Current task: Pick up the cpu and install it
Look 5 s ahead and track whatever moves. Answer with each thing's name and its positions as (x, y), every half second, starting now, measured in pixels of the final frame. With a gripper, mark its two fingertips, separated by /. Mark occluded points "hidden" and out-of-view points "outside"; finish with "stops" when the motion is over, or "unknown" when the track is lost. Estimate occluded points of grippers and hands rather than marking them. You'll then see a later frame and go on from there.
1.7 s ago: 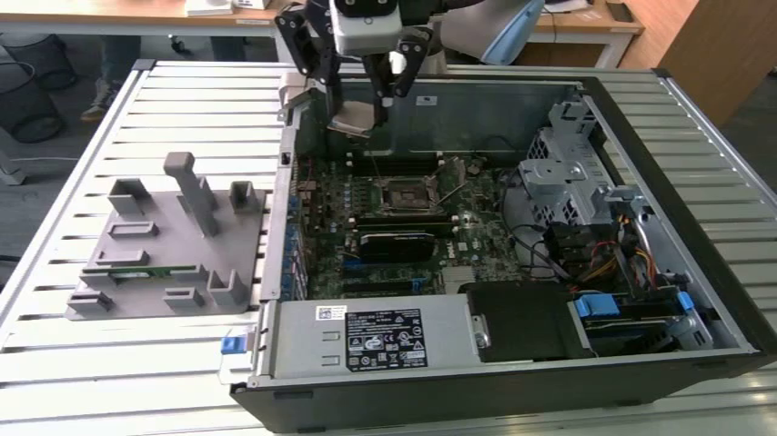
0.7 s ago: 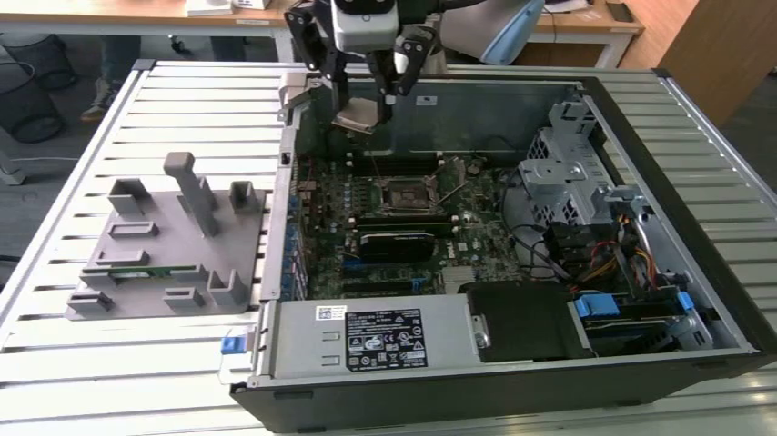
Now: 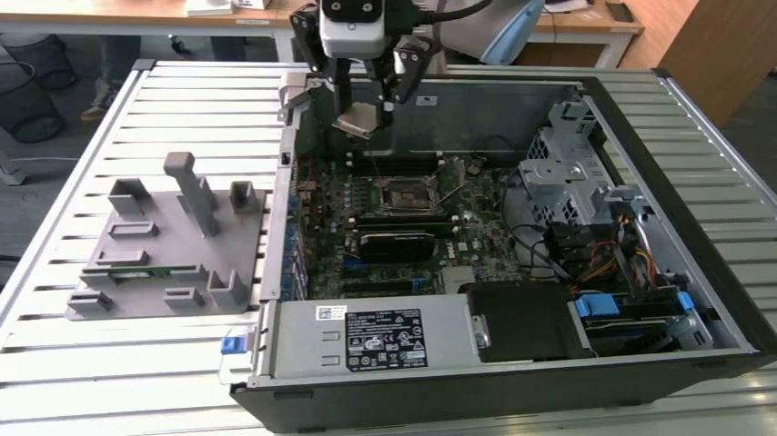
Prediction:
square silver CPU: (361, 120) (361, 123) (365, 125) (371, 125) (374, 126) (376, 128) (378, 130) (381, 132) (380, 135) (380, 139) (386, 141)
gripper: (382, 130)/(348, 117) (381, 134)/(350, 119) (383, 136)/(353, 120) (390, 136)/(361, 120) (397, 136)/(368, 120) (398, 138)/(370, 121) (397, 142)/(372, 124) (395, 146)/(373, 126) (393, 151)/(375, 130) (391, 156)/(376, 134) (393, 157)/(380, 135)

